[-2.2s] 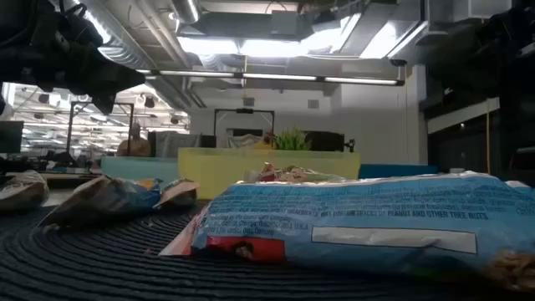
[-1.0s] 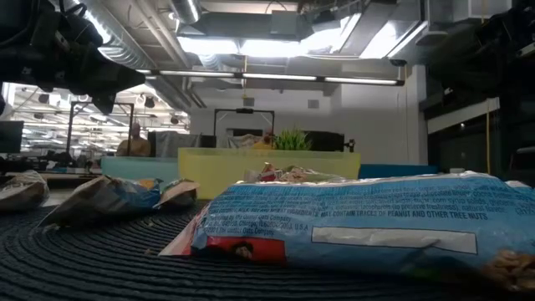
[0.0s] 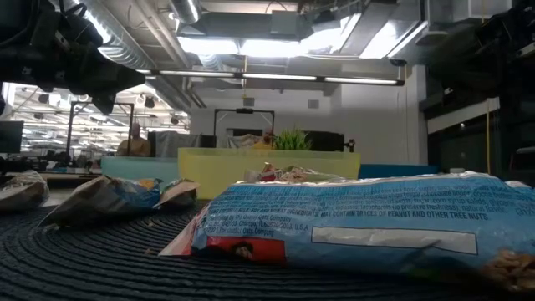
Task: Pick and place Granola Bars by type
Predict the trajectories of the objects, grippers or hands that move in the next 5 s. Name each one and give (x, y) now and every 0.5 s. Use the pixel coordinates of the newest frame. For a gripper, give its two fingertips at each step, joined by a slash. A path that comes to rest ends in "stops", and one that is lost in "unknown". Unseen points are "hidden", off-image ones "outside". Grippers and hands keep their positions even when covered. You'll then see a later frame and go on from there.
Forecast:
robot's left gripper: (145, 80)/(145, 80) (145, 79)/(145, 79) (145, 80)/(144, 79) (145, 77)/(145, 77) (148, 79)/(148, 79) outside outside outside (101, 46)/(104, 40) (22, 106)/(53, 87) outside/(56, 176)
robot's right gripper: (428, 73)/(426, 74) (428, 73)/(426, 74) (428, 73)/(426, 74) (428, 73)/(426, 74) (426, 73)/(424, 74) (426, 71)/(424, 72) (427, 63)/(425, 64) (426, 60)/(424, 62) (426, 61)/(424, 63) (426, 62)/(424, 64) (429, 60)/(427, 62)

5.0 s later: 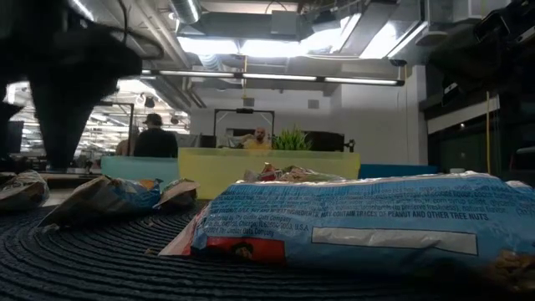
granola bar in blue and white wrapper: (20, 192) (20, 192) (21, 192) (50, 145) hidden hidden hidden hidden hidden (283, 4) (280, 5)
robot's left gripper: outside/(56, 176) outside/(59, 196) (8, 200)/(38, 198) (29, 160)/(38, 159) (165, 7)/(168, 2) outside outside outside outside outside outside
robot's right gripper: (429, 60)/(427, 62) (431, 58)/(430, 60) (431, 59)/(429, 60) (431, 58)/(429, 60) (430, 48)/(428, 50) (432, 36)/(430, 39) (428, 33)/(424, 39) outside/(377, 8) outside outside outside

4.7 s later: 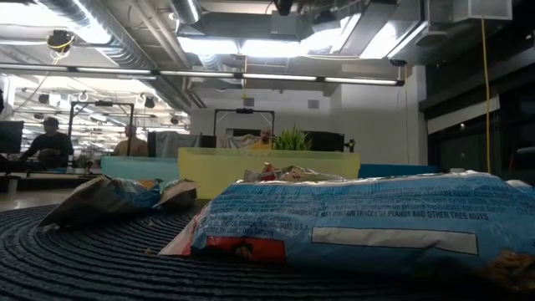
granola bar in blue and white wrapper: (283, 4) (278, 5) (273, 7) (268, 7) (266, 3) (265, 1) (266, 3) (267, 4) hidden hidden (311, 36)

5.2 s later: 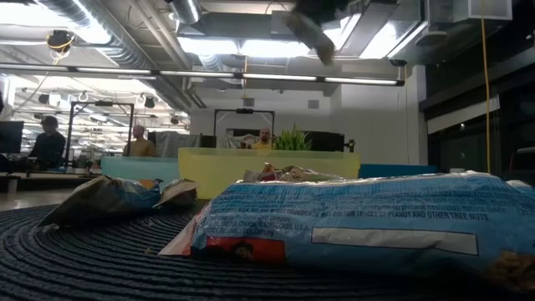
granola bar in blue and white wrapper: (311, 36) (355, 85) (377, 150) hidden hidden hidden hidden hidden hidden hidden hidden
granola bar in blue and white wrapper: (103, 200) (103, 200) (103, 200) (103, 200) (103, 200) (103, 200) (103, 200) (103, 200) (103, 200) (103, 200) (107, 176)
robot's left gripper: outside outside outside outside outside outside (164, 44)/(174, 24) (108, 111)/(125, 88) (88, 179)/(128, 147) (109, 205)/(151, 181) (109, 209)/(134, 197)
robot's right gripper: (288, 20)/(288, 20) (334, 75)/(334, 76) (355, 139)/(355, 139) (371, 163)/(371, 163) (368, 160)/(370, 161) (352, 127)/(355, 131) (334, 66)/(334, 71) (317, 41)/(315, 46) stops

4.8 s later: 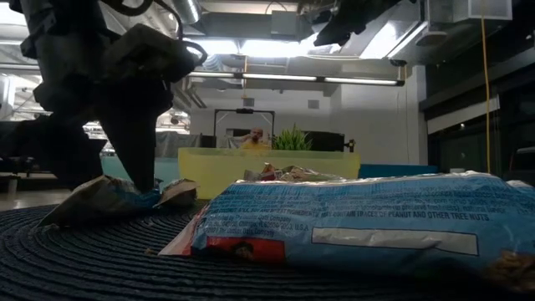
granola bar in blue and white wrapper: (103, 200) (112, 141) (122, 82) (186, 4) hidden hidden hidden (262, 8) (262, 8) (262, 6) (281, 8)
robot's left gripper: (105, 211)/(144, 192) (118, 196)/(122, 193) (145, 101)/(146, 99) outside outside outside outside outside outside outside outside
robot's right gripper: (317, 39)/(314, 44) (317, 39)/(314, 44) (326, 49)/(323, 56) (321, 43)/(318, 52) outside outside outside outside outside outside outside

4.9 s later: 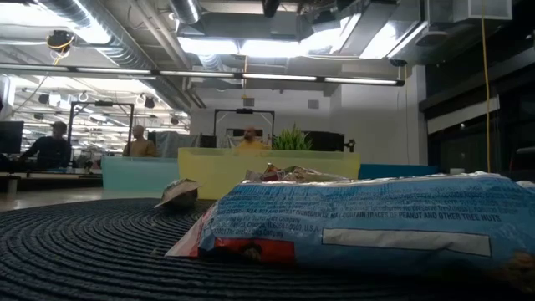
granola bar in blue and white wrapper: (271, 3) (321, 28) (362, 57) (363, 105) (355, 153) hidden hidden hidden hidden hidden hidden
robot's left gripper: outside outside outside outside outside outside outside outside (207, 52)/(214, 38) (196, 97)/(210, 82) (163, 179)/(189, 166)
robot's right gripper: outside outside/(305, 1) (346, 40)/(347, 45) (339, 98)/(341, 101) (332, 148)/(334, 150) (331, 163)/(334, 165) (330, 162)/(335, 166) (332, 145)/(336, 149) (328, 90)/(331, 93) (318, 31)/(317, 36) (317, 16)/(313, 21)

